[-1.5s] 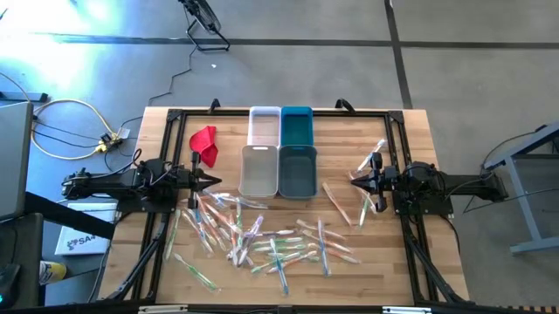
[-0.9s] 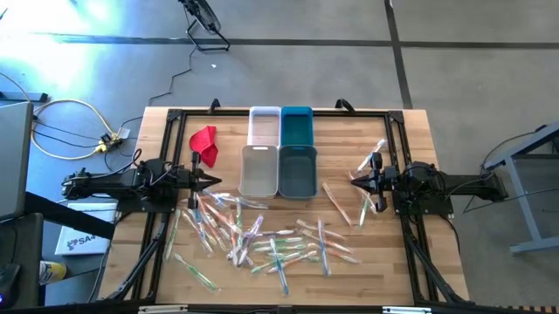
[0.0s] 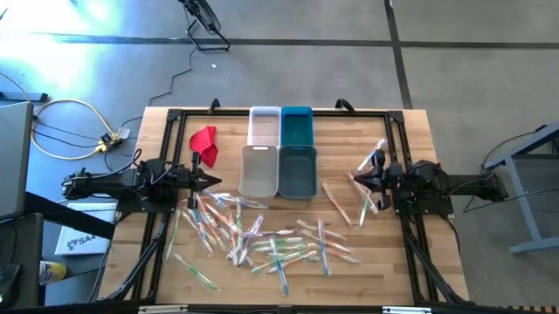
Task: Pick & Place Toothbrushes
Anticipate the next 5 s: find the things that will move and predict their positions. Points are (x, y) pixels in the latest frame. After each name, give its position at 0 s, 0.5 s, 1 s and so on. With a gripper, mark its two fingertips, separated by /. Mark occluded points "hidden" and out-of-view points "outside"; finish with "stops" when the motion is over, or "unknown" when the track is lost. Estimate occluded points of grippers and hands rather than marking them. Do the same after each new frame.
robot's right gripper: (354, 178)/(354, 178) (356, 172)/(356, 172) (350, 167)/(350, 167) (341, 165)/(341, 165) (340, 174)/(340, 174) (346, 176)/(346, 176) (357, 178)/(357, 178) (356, 178)/(358, 176) (355, 183)/(361, 179) (358, 188)/(364, 184) (357, 190)/(361, 187)

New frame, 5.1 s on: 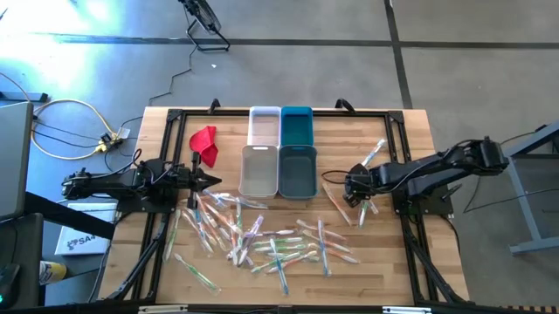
pink wrapped toothbrush: (362, 193) (351, 182) (340, 171) (329, 160) (328, 150) (315, 148) (310, 148) (307, 147) stops
robot's left gripper: (223, 183)/(223, 183) (223, 183)/(223, 183) (223, 183)/(223, 183) (222, 174)/(222, 174) (219, 162)/(219, 162) (214, 153)/(214, 153) (219, 153)/(219, 153) (226, 152)/(226, 152) (237, 145)/(237, 145) (256, 142)/(256, 142) (278, 143)/(278, 143)
robot's right gripper: (357, 190)/(360, 188) (357, 188)/(358, 187) (342, 175)/(342, 175) (324, 155)/(325, 155) (325, 144)/(325, 143) (310, 146)/(311, 145) (305, 143)/(305, 142) (303, 142)/(303, 141) (301, 144)/(302, 143) stops

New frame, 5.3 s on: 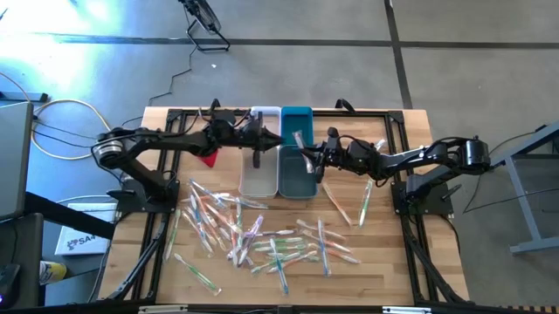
pink wrapped toothbrush: (304, 152) (304, 153) (303, 154) (303, 154) (297, 156) (297, 154) (297, 155) (297, 155) (297, 155) (297, 157) (293, 148)
robot's left gripper: (286, 141)/(286, 142) (296, 142)/(295, 151) (295, 139)/(296, 149) (297, 142)/(297, 153) (297, 143)/(297, 153) (297, 145)/(297, 151) (297, 147)/(297, 149) (297, 147)/(297, 149) (297, 147)/(297, 149) (296, 149)/(296, 150) (292, 140)/(292, 141)
robot's right gripper: (300, 149)/(301, 148) (300, 149)/(301, 149) (300, 151)/(300, 150) (299, 153)/(299, 152) (294, 153)/(294, 152) (294, 152)/(294, 151) (294, 153)/(294, 152) (294, 154)/(295, 151) (293, 159)/(295, 151) (292, 163)/(295, 151) (300, 162)/(303, 151)

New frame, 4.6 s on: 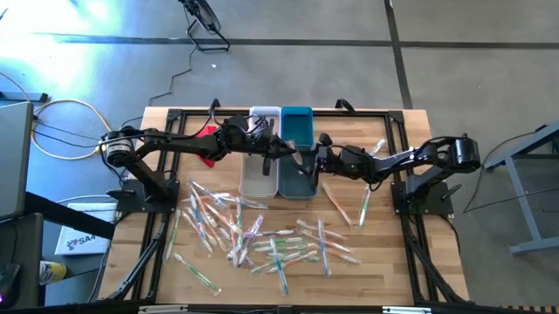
pink wrapped toothbrush: (297, 157) (292, 146) (276, 128) (262, 112) (261, 114) (263, 121) stops
robot's left gripper: (296, 150)/(296, 151) (291, 137)/(291, 138) (274, 113)/(275, 114) (260, 101)/(261, 102) (259, 104)/(259, 105) (263, 112)/(263, 113) (262, 112)/(264, 113) (260, 112)/(264, 113) (260, 112)/(264, 114) (260, 112)/(264, 113) (255, 111)/(260, 113)
robot's right gripper: (292, 164)/(296, 152) (303, 162)/(306, 150) (310, 163)/(313, 152) stops

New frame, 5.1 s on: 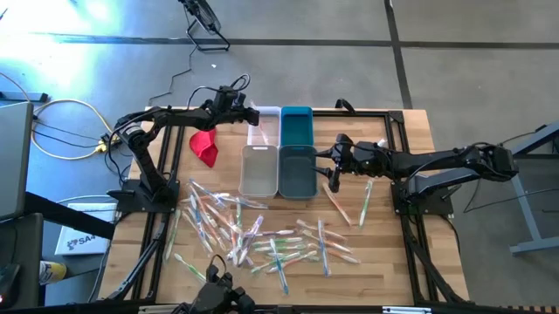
robot's left gripper: (254, 112)/(259, 114) (257, 109)/(263, 112) (263, 113)/(268, 116) (265, 114)/(270, 119) (266, 115)/(271, 119) (266, 115)/(271, 119) (267, 117)/(269, 118) (270, 119)/(270, 119) (274, 124)/(275, 124) (276, 130)/(276, 130) (272, 138)/(272, 138)

